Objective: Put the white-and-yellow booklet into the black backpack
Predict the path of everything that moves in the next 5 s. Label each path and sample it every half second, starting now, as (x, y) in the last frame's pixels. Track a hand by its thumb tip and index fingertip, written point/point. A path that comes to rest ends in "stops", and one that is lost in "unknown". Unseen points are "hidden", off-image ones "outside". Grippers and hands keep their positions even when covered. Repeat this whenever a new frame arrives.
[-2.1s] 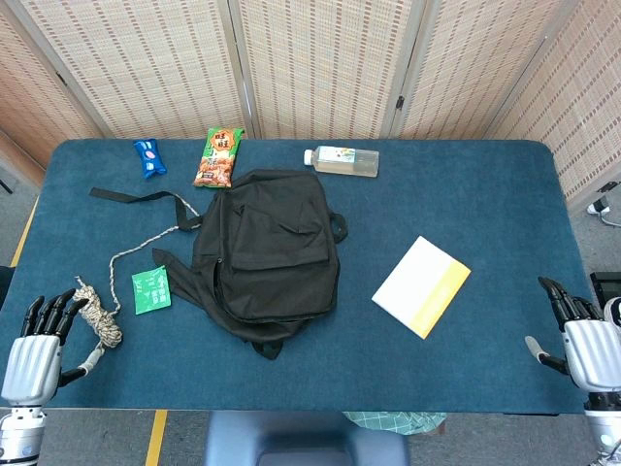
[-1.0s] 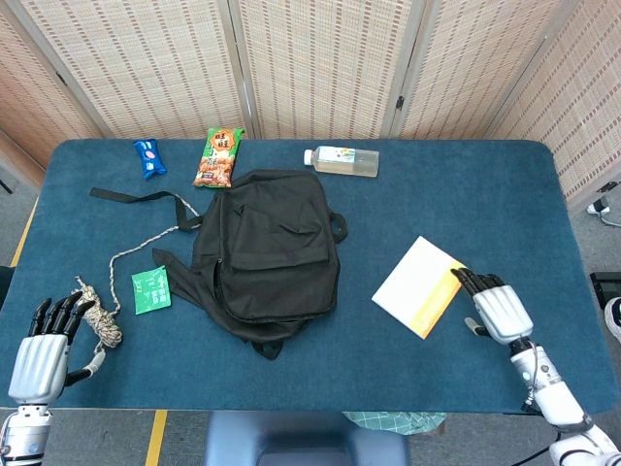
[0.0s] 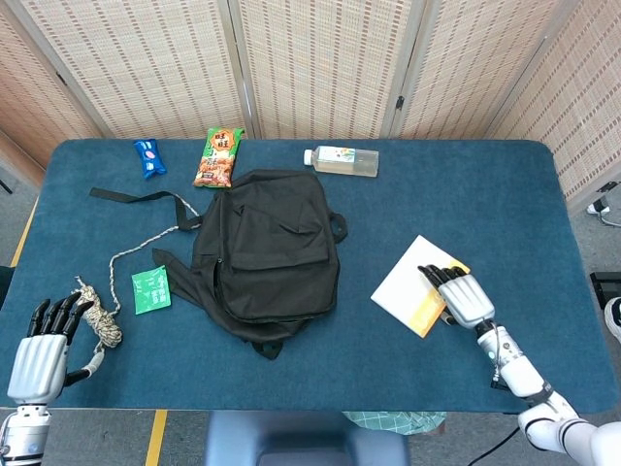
white-and-yellow booklet: (420, 286) (410, 276) (395, 262) (387, 245) (381, 234) (381, 233) (381, 235) (389, 242) (402, 250) (426, 235) (444, 236)
left robot hand: (103, 351)/(93, 302) (102, 350)/(92, 301) (102, 350)/(92, 301) (102, 349)/(91, 302) (102, 349)/(90, 303) (101, 349)/(89, 303) (102, 348)/(90, 302) (113, 341)/(107, 295) (129, 332)/(131, 285) (187, 317)/(199, 272) (233, 326)/(249, 285)
right robot hand: (439, 310)/(418, 267) (427, 298)/(409, 258) (407, 286)/(393, 249) (395, 268)/(382, 233) (389, 255)/(378, 226) (388, 253)/(382, 237) (386, 256)/(385, 245) (397, 259)/(397, 250) (412, 262)/(414, 252) (442, 258)/(445, 248) (462, 259)/(465, 249)

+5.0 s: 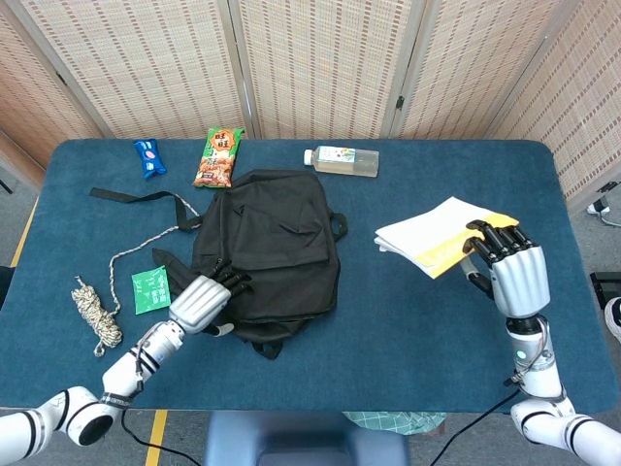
white-and-yellow booklet: (444, 236) (449, 240) (446, 246) (413, 272) (381, 306) (363, 328) (303, 344) (276, 322) (265, 296) (276, 293) (271, 292)
black backpack: (265, 255) (265, 255) (265, 255) (266, 255) (270, 258) (279, 271) (277, 274) stops
left robot hand: (233, 326)/(249, 285) (246, 320)/(259, 283) (245, 294)/(255, 273) (245, 257)/(252, 244) (261, 238)/(263, 224) (265, 235)/(267, 220) (244, 224)/(244, 211) (241, 225)/(243, 213) (240, 226)/(242, 214) (234, 225)/(238, 212) (237, 230)/(239, 217)
right robot hand: (462, 259)/(465, 249) (467, 262)/(472, 253) (465, 268)/(468, 258) (441, 295)/(443, 284) (419, 330)/(420, 318) (401, 348)/(402, 337) (338, 356)/(337, 348) (297, 333)/(294, 323) (285, 307)/(273, 293) (298, 301)/(289, 287) (292, 295)/(282, 279)

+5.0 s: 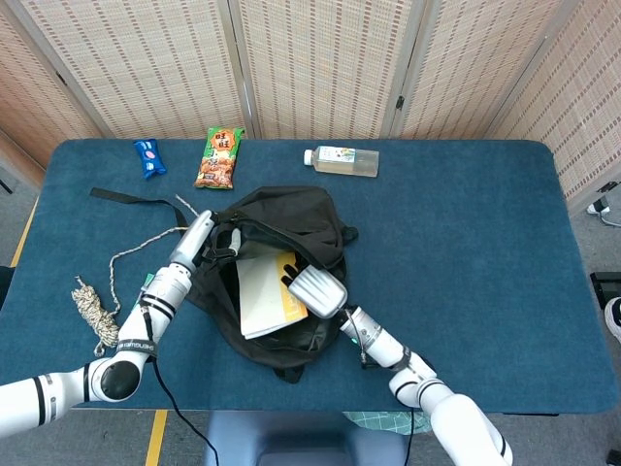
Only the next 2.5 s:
white-and-yellow booklet: (271, 292) (275, 294) (280, 297) (282, 300) hidden hidden
left robot hand: (237, 230)/(239, 217) (236, 234)/(239, 220) (235, 240)/(237, 225) (234, 267)/(234, 240) (221, 300)/(214, 246) (174, 284)/(172, 237)
right robot hand: (292, 295)/(282, 279) (299, 294)/(277, 265) (324, 307)/(297, 269) (392, 319)/(369, 275) (454, 319)/(440, 269) (475, 317)/(467, 264)

